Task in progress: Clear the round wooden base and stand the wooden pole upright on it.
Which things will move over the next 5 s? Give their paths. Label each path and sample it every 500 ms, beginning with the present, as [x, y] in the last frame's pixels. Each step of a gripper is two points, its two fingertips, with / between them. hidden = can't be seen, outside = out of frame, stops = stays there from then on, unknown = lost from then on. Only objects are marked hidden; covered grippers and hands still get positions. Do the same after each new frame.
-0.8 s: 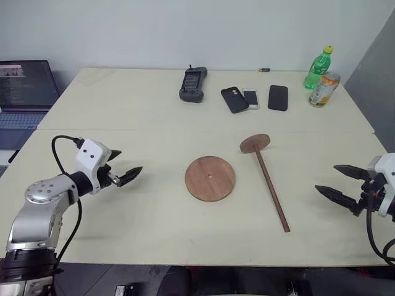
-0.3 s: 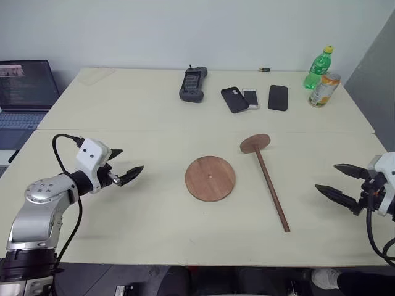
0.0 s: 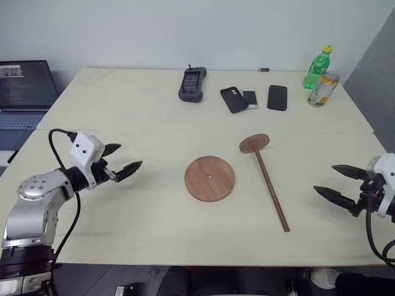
wooden pole with round cap: [265, 175] [265, 175] [265, 175] [265, 175] [265, 175] [258, 157] [249, 134] [219, 111] [198, 110] [199, 124] [200, 128]
left gripper: [121, 145]/[143, 161] [154, 157]/[165, 183] [181, 163]/[186, 195] [198, 165]/[199, 199] [202, 165]/[204, 200] [186, 163]/[191, 195] [165, 161]/[174, 189] [155, 164]/[164, 191] [159, 166]/[168, 194] [163, 167]/[171, 195] [165, 166]/[173, 195]
right gripper: [331, 166]/[313, 186] [319, 165]/[302, 187] [286, 158]/[266, 171] [265, 157]/[254, 166] [258, 158]/[249, 165] [249, 142]/[242, 147] [240, 122]/[235, 125] [209, 103]/[204, 107] [187, 105]/[183, 109] [188, 118]/[184, 121] [190, 121]/[186, 125]

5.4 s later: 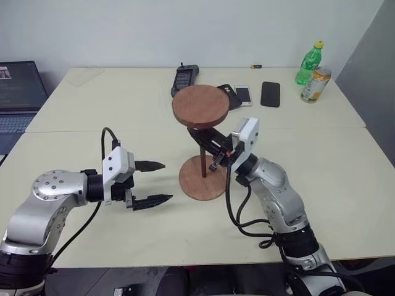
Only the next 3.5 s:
left gripper: [165, 166]/[173, 195] [164, 168]/[171, 198] [164, 170]/[171, 200] [164, 169]/[171, 199] [165, 169]/[171, 199] [165, 168]/[171, 198] [165, 166]/[173, 195] [164, 158]/[173, 186]
right gripper: [191, 125]/[187, 128] [190, 124]/[186, 127] [191, 124]/[188, 128] [189, 125]/[185, 129] [190, 126]/[186, 130] [196, 131]/[190, 136] [201, 141]/[193, 150] [216, 150]/[207, 168]

